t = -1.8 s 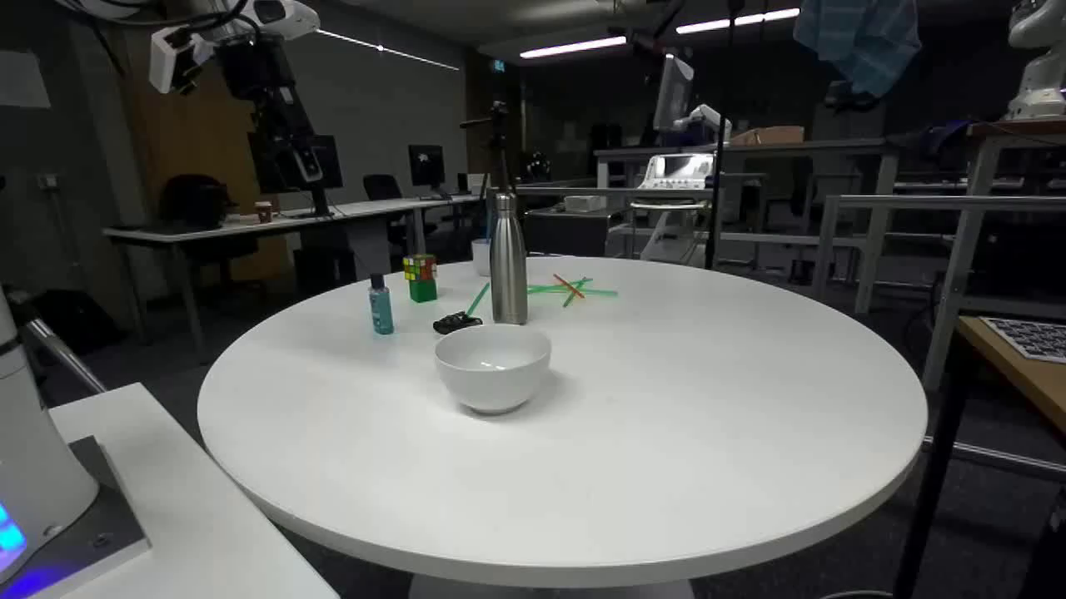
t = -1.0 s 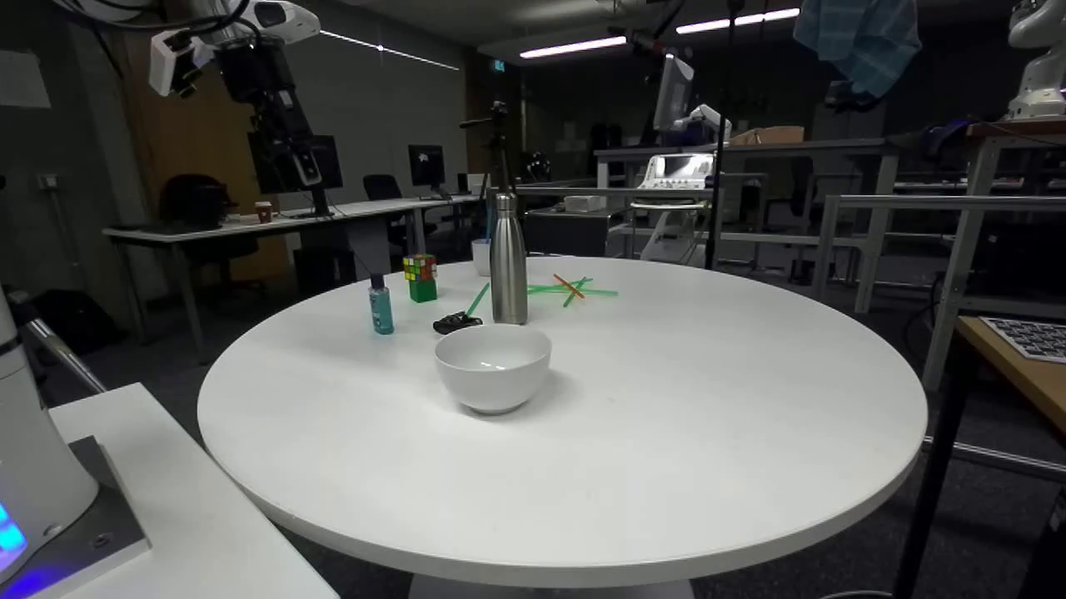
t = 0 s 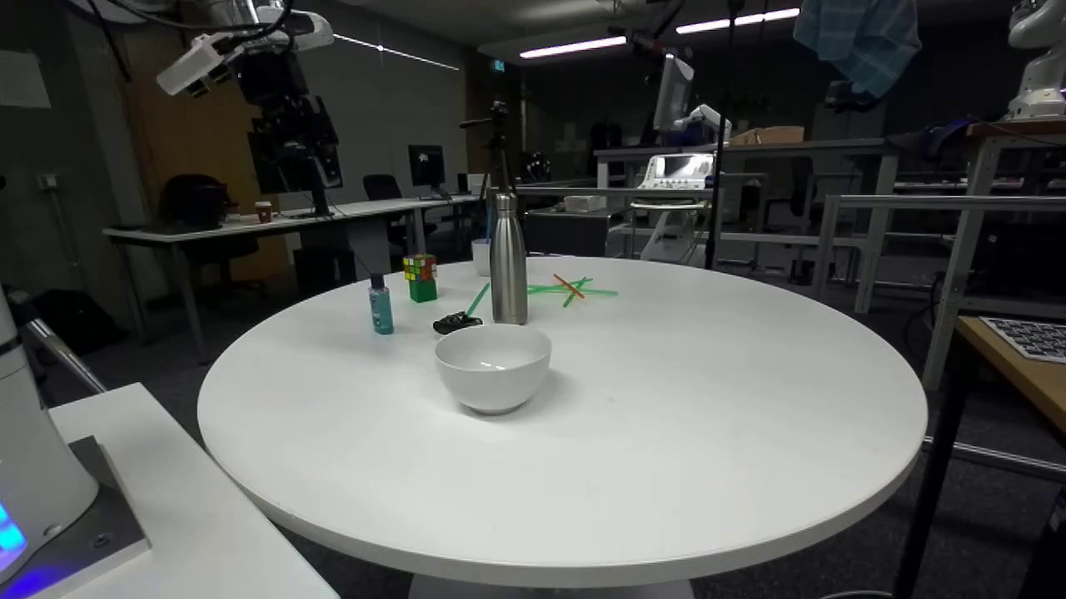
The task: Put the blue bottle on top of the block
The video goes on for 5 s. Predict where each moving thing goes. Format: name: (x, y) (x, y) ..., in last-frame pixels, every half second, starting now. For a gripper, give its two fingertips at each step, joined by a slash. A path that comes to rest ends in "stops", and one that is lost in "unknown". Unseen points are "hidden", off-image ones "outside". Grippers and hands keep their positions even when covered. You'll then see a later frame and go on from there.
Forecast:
gripper: (334, 185)/(300, 191) (355, 200)/(309, 204) (371, 216)/(319, 219) (384, 226)/(331, 227) (393, 231)/(339, 230) (398, 246)/(345, 245) (402, 253)/(351, 251) (405, 254)/(354, 252) (401, 257)/(351, 255) (397, 267)/(347, 265) (401, 270)/(352, 269)

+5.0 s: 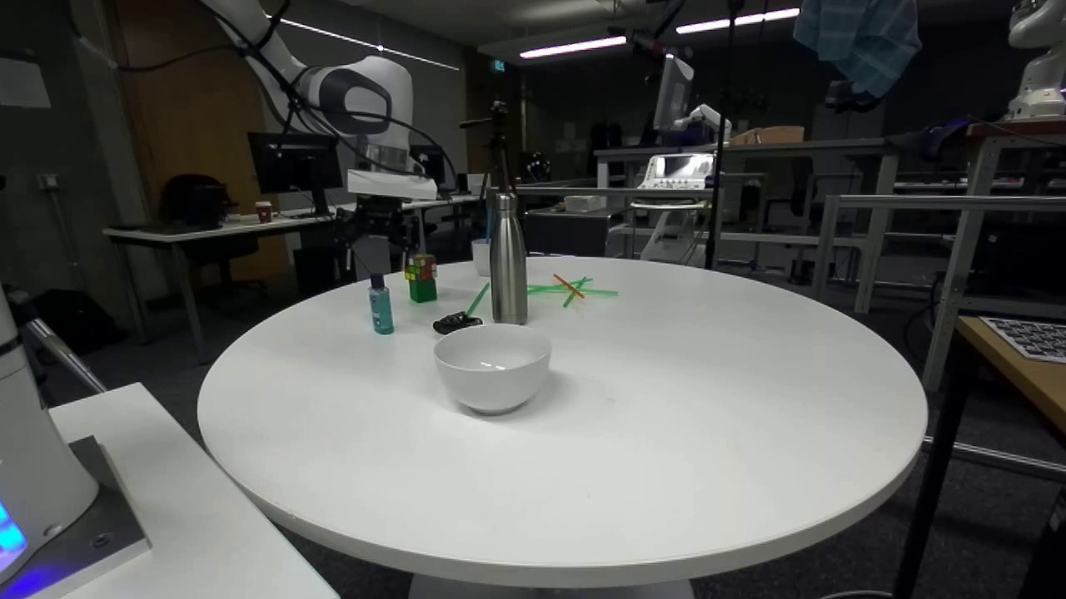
small blue bottle: (380, 304) (380, 304) (380, 304) (380, 304) (380, 304) (379, 305) (376, 306) (373, 307) (373, 303) (377, 289) (381, 276)
gripper: (401, 270)/(352, 269) (405, 271)/(358, 270) (404, 277)/(358, 275) (403, 284)/(357, 281) (399, 288)/(354, 284) (397, 296)/(352, 292) (394, 301)/(351, 295) (384, 305)/(363, 303) (382, 305)/(365, 303) (384, 295)/(368, 294) (390, 277)/(374, 276)

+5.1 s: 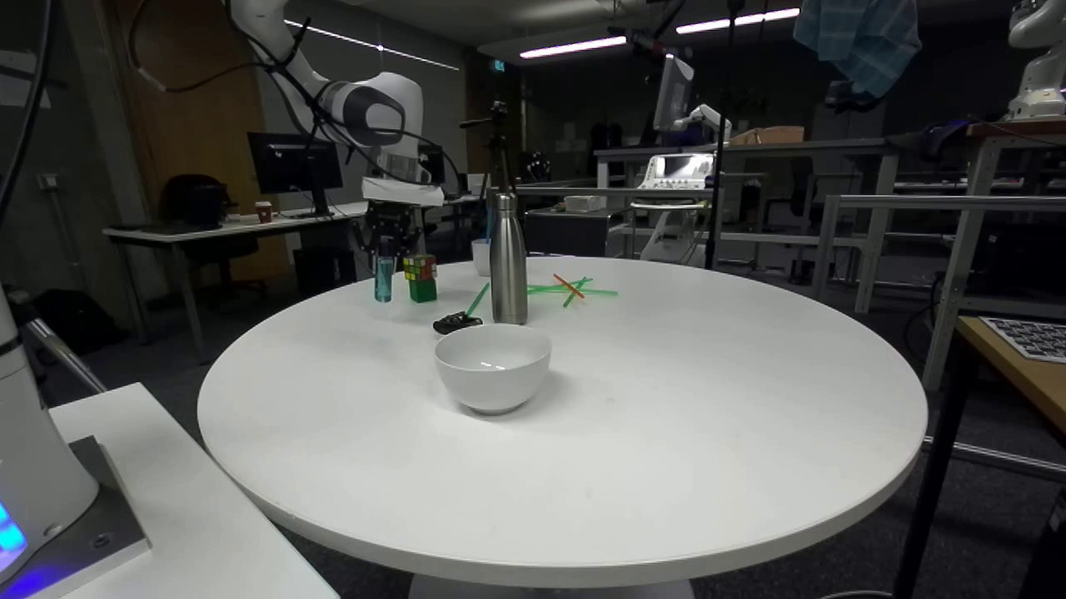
small blue bottle: (383, 273) (390, 271) (397, 268) (412, 262) (406, 251) (401, 242) (404, 235) (409, 231) stops
gripper: (393, 274)/(376, 273) (395, 266)/(379, 266) (403, 269)/(387, 268) (424, 260)/(407, 260) (417, 249)/(400, 249) (411, 241)/(394, 240) (413, 233)/(397, 233) (421, 226)/(406, 226) stops

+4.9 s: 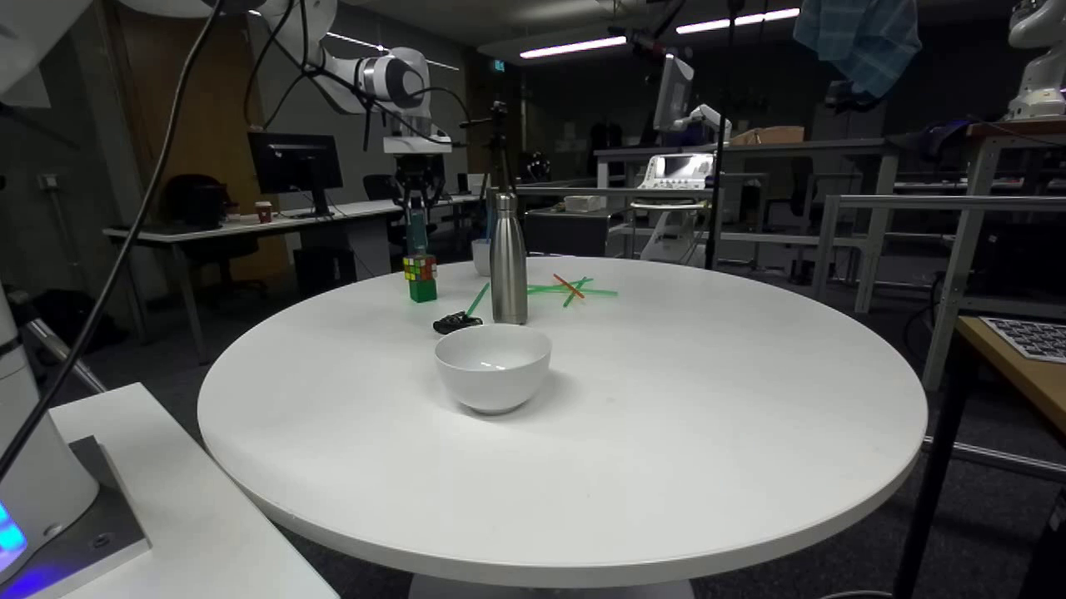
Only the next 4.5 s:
gripper: (426, 223)/(412, 224) (426, 226)/(412, 226) (427, 229)/(413, 229) (427, 229)/(413, 229) (428, 229)/(414, 229) (427, 230)/(413, 231) (430, 231)/(410, 231) (439, 225)/(401, 226) (441, 219)/(404, 220) (444, 201)/(407, 205)

